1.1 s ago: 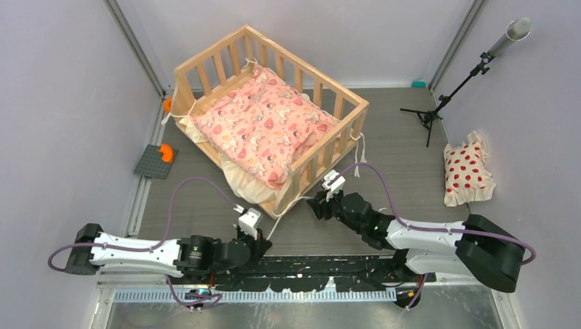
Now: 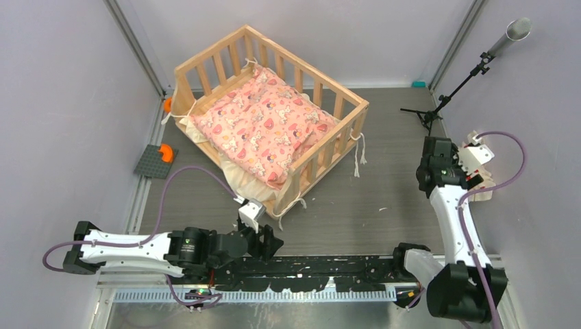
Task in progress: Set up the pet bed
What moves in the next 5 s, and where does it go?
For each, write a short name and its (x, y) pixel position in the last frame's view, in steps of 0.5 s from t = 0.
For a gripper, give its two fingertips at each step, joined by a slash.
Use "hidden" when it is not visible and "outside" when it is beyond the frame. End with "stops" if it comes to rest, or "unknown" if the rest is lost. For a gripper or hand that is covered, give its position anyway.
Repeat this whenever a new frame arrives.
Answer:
cream pillow with red strawberry print: (468, 170) (468, 170) (468, 170) (463, 164) (437, 141) (386, 110) (343, 118) (326, 130) (309, 142) (297, 146) (280, 124)
robot's left gripper: (268, 230)/(283, 240) (264, 227)/(283, 239) (265, 227)/(286, 240) (262, 225)/(282, 236) (240, 196)/(263, 211) (227, 145)/(261, 162) (244, 101)/(273, 126) (285, 82)/(306, 116) (297, 118)/(309, 150) (304, 147)/(304, 149) (266, 102)/(266, 103)
robot's right gripper: (444, 170)/(460, 190) (471, 173)/(487, 193) (470, 174)/(485, 193) (471, 178)/(472, 180) (458, 147)/(458, 148) (412, 112)/(412, 112) (374, 110)/(374, 110) (324, 127)/(325, 127) (318, 133)/(319, 132) (322, 131)/(322, 130) (348, 128)/(364, 116)

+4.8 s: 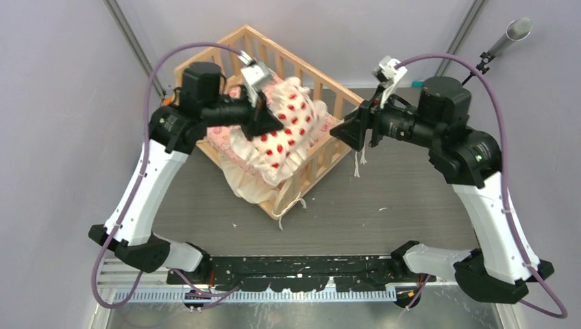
cream pillow with red strawberry print: (281, 128) (277, 115) (277, 118) (286, 131) (299, 133) (300, 146) stops
robot's left gripper: (282, 124)/(283, 126) (278, 97)/(278, 97) (274, 98)/(275, 99) (295, 141)/(296, 142) (307, 130)/(308, 130) (309, 143)/(309, 143) (299, 142)/(309, 145) (283, 112)/(296, 118) (262, 111)/(279, 112) (254, 111)/(272, 111) (218, 98)/(244, 98)
robot's right gripper: (331, 130)/(344, 118) (364, 136)/(383, 124) (359, 144)/(377, 133) (356, 148)/(374, 137) (354, 151)/(371, 140) (354, 152)/(371, 142) (353, 153)/(370, 143) (353, 153)/(370, 143) (351, 158)/(367, 148) (350, 158)/(366, 148) (356, 155)/(374, 147)

